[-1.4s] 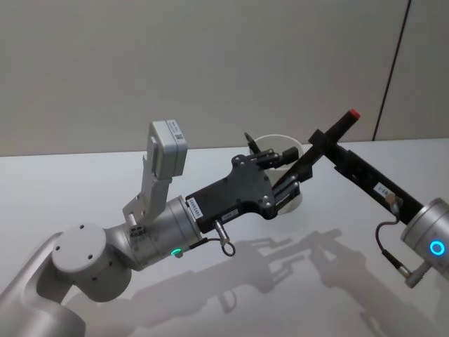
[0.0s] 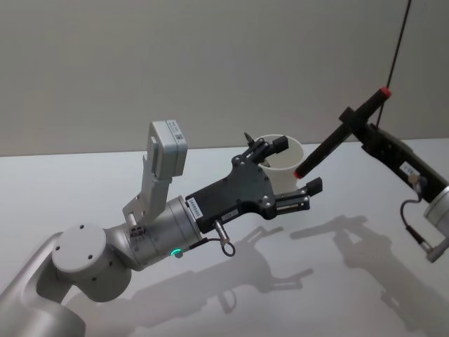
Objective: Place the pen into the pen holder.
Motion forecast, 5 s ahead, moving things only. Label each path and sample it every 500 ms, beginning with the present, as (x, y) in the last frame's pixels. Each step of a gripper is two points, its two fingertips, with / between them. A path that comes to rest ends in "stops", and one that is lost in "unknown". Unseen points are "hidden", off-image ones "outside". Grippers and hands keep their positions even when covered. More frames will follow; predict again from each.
black marker pen with red ends: (342, 133) (335, 120) (328, 107) (305, 109) (290, 129) (285, 163) (283, 177) stops
robot's left gripper: (288, 143)/(320, 183) (288, 143)/(320, 183) (288, 143)/(320, 183) (288, 143)/(320, 183) (288, 143)/(320, 183) (288, 143)/(320, 183) (288, 143)/(320, 183) (288, 143)/(320, 183) (286, 142)/(318, 181) (265, 136)/(301, 170) (241, 131)/(281, 160)
robot's right gripper: (348, 111)/(354, 113) (347, 96)/(354, 96) (324, 91)/(333, 89) (299, 93)/(308, 89) (282, 104)/(291, 100) (268, 114)/(288, 104) (259, 118)/(297, 101) (274, 100)/(314, 85) (291, 94)/(332, 80) (310, 117)/(353, 102) (332, 142)/(378, 127)

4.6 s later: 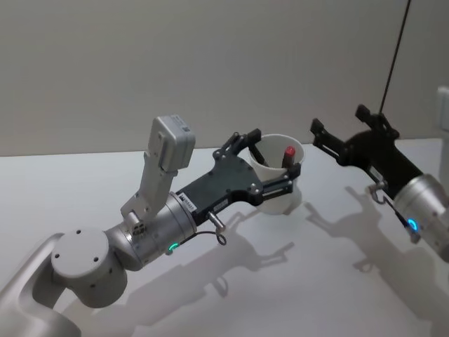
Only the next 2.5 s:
robot's left gripper: (260, 135)/(297, 168) (235, 129)/(275, 158) (207, 123)/(250, 148) (187, 119)/(232, 142) stops
robot's right gripper: (314, 122)/(358, 108) (338, 148)/(385, 133) (346, 156)/(393, 141) stops

